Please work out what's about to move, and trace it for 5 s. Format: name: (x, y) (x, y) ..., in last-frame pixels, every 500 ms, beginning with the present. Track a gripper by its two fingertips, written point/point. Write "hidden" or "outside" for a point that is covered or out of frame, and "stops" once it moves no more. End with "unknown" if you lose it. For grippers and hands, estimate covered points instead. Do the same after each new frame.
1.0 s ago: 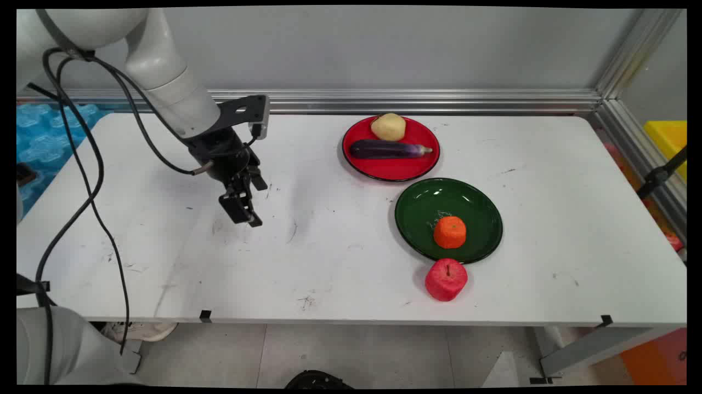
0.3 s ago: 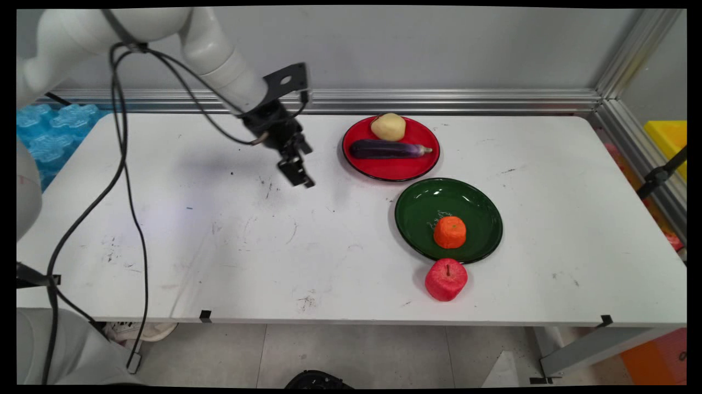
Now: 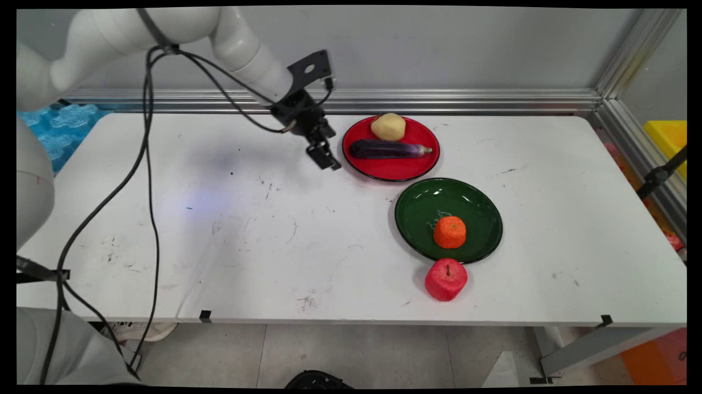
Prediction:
purple eggplant: (388, 150) (388, 150) (388, 150) (388, 150) (388, 150) (388, 150) (388, 151) (398, 145) (423, 145) (447, 161) (456, 178)
robot gripper: (337, 167)/(332, 135) (358, 152)/(353, 122) (363, 153)/(361, 124) (366, 156)/(366, 127) (369, 158)/(371, 130) (372, 158)/(375, 136) (374, 157)/(378, 142) (383, 152)/(387, 139) (408, 152)/(410, 139) (429, 169)/(432, 155) (439, 187)/(441, 173)

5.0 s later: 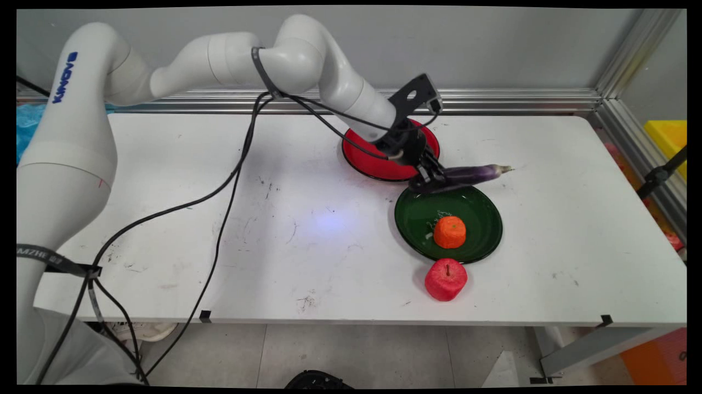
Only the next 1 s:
purple eggplant: (456, 178) (454, 189) (452, 200)
robot gripper: (439, 187)/(441, 173) (436, 198)/(438, 183) (432, 209)/(435, 194)

